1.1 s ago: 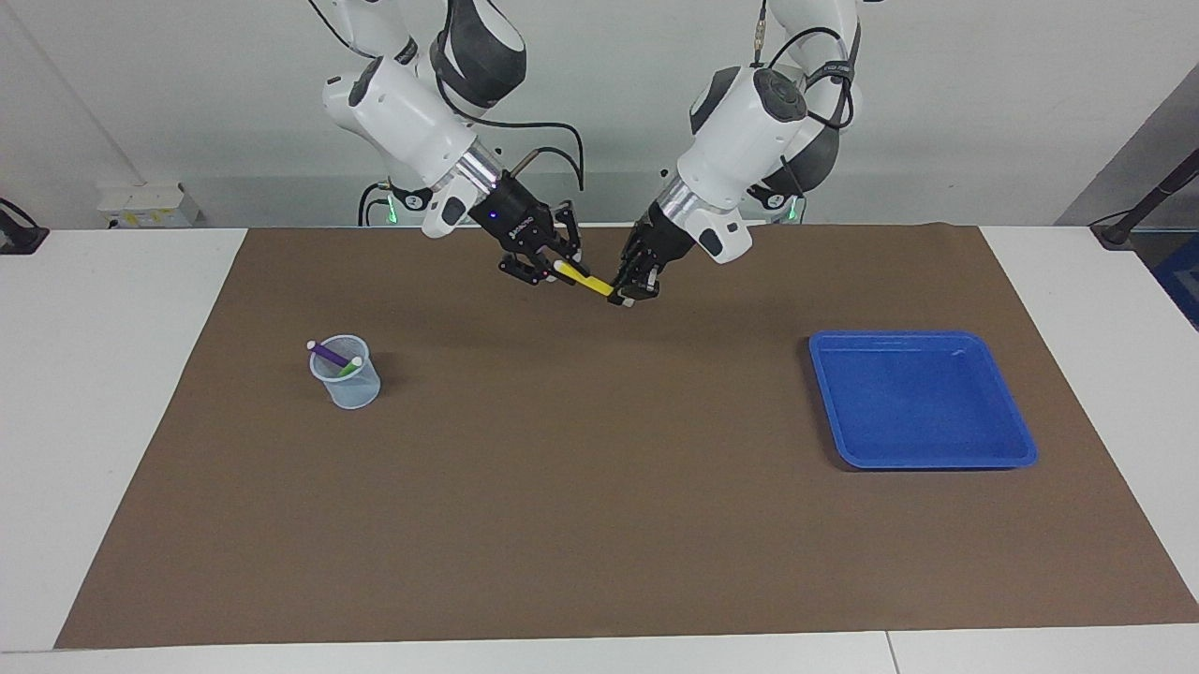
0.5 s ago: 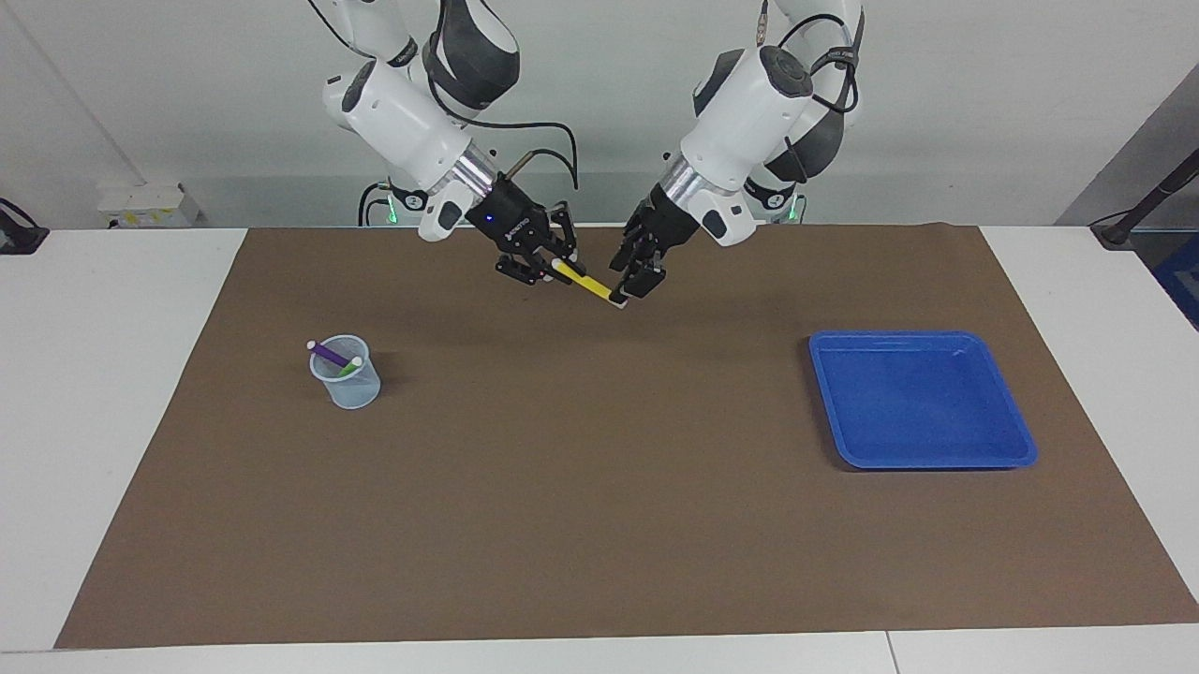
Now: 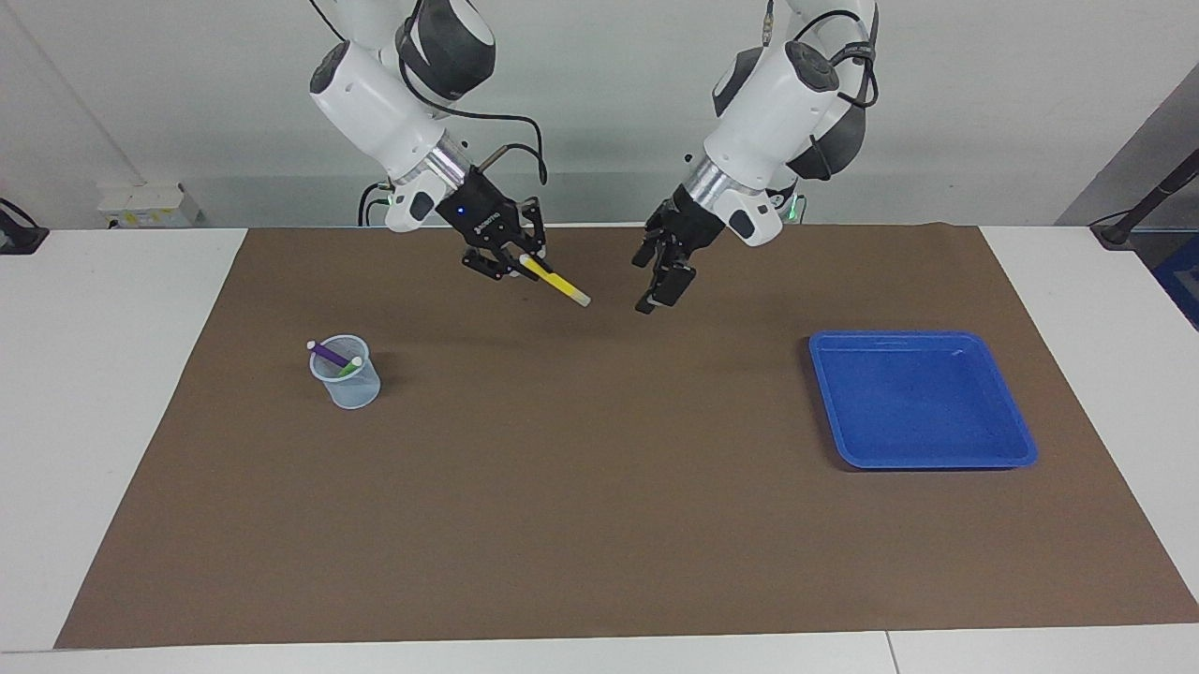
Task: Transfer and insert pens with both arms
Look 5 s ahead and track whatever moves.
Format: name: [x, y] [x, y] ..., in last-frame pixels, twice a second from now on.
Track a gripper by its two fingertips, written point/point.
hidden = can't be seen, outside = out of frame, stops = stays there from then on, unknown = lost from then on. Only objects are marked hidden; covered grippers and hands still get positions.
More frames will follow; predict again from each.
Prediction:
yellow pen: [555, 281] [420, 289] [345, 299] [325, 311] [327, 332] [333, 349] [341, 364] [351, 364] stops
robot's left gripper: [673, 321]/[669, 280] [788, 336]/[790, 297] [843, 325]/[866, 294] [874, 326]/[896, 294] [905, 302]/[949, 283] [920, 241]/[977, 231] [914, 253]/[973, 249] [922, 250]/[981, 245] [928, 247]/[986, 241] [923, 248]/[981, 242] [886, 248]/[948, 246]
robot's right gripper: [508, 276]/[519, 269] [404, 287]/[417, 283] [328, 291]/[344, 289] [302, 297]/[317, 296] [308, 321]/[323, 320] [318, 345]/[332, 344] [312, 354]/[347, 352] [284, 341]/[345, 337] [256, 308]/[324, 305] [250, 277]/[320, 272] [244, 267]/[315, 262]

